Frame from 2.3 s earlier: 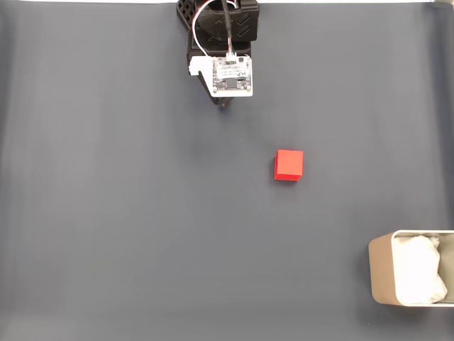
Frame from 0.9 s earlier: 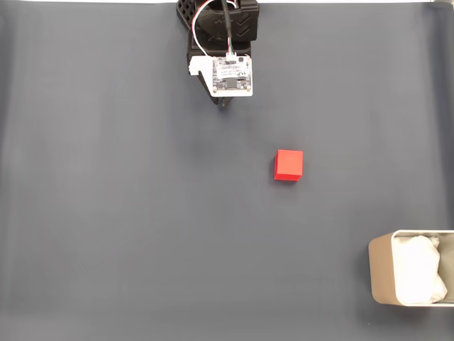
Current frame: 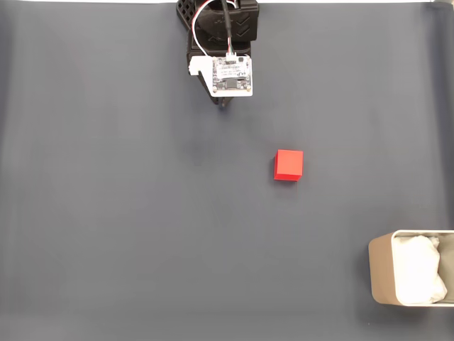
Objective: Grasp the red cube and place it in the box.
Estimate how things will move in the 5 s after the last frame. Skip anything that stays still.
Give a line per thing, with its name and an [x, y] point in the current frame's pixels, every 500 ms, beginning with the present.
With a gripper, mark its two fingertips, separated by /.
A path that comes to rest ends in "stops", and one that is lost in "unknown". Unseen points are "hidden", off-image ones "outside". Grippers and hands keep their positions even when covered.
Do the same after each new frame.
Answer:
black robot gripper: [216, 104]/[223, 107] [216, 104]/[223, 107] [217, 104]/[224, 107] [216, 113]/[224, 115] [215, 122]/[224, 124] [221, 128]/[230, 129] [236, 127]/[247, 127] [251, 126]/[263, 125] [257, 131]/[287, 122] [263, 135]/[312, 119] [266, 144]/[321, 123]

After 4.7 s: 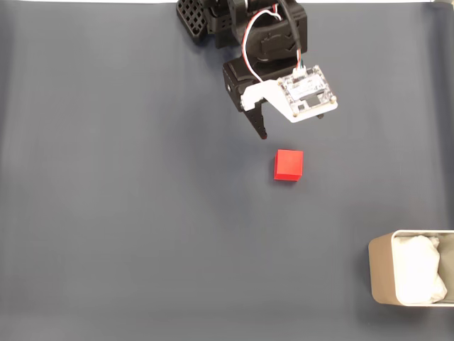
red cube: [289, 165] [289, 165] [289, 165] [289, 165] [289, 165] [289, 165] [289, 165] [292, 166] [294, 166] [299, 166] [304, 166]
black robot gripper: [265, 139]/[321, 118] [267, 148]/[321, 126] [265, 156]/[319, 134] [266, 161]/[319, 138] [266, 165]/[319, 142] [269, 167]/[320, 144] [273, 167]/[323, 143] [279, 170]/[328, 144] [281, 170]/[331, 144] [286, 170]/[335, 143] [291, 173]/[338, 143]

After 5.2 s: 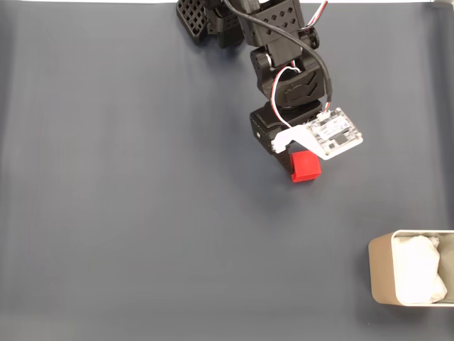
red cube: [306, 166] [311, 165] [314, 164] [315, 164] [314, 165] [314, 166] [312, 163] [333, 174] [358, 202] [382, 226] [411, 240]
black robot gripper: [293, 174]/[340, 143] [300, 177]/[346, 145] [304, 176]/[344, 147] [303, 175]/[336, 152] [301, 175]/[327, 158] [300, 173]/[323, 156] [299, 170]/[322, 153] [314, 183]/[345, 163] [338, 211]/[371, 188] [362, 236]/[394, 211] [391, 252]/[422, 222]

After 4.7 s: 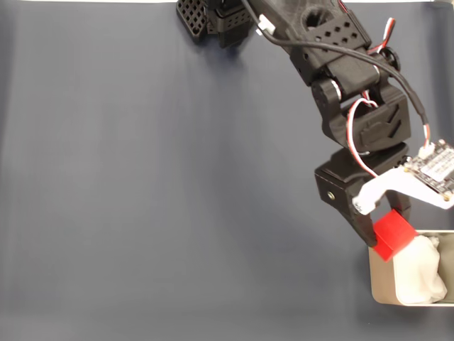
red cube: [393, 235] [423, 244] [434, 254] [439, 251] [443, 256] [437, 257] [412, 262] stops
black robot gripper: [373, 246]/[405, 220] [404, 256]/[433, 224] [416, 266]/[444, 237] [422, 264]/[450, 233] [426, 269]/[453, 238] [426, 268]/[453, 235] [426, 267]/[453, 221] [427, 269]/[453, 222] [428, 269]/[452, 248] [399, 262]/[411, 259] [316, 223]/[327, 222]

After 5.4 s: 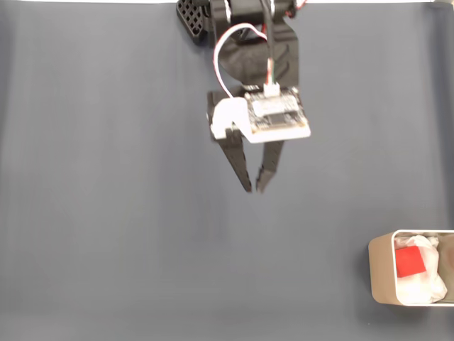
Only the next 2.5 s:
black robot gripper: [250, 191]/[260, 192] [226, 151]/[236, 152] [217, 135]/[226, 136] [214, 118]/[221, 121] [214, 111]/[221, 114] [215, 104]/[222, 107]

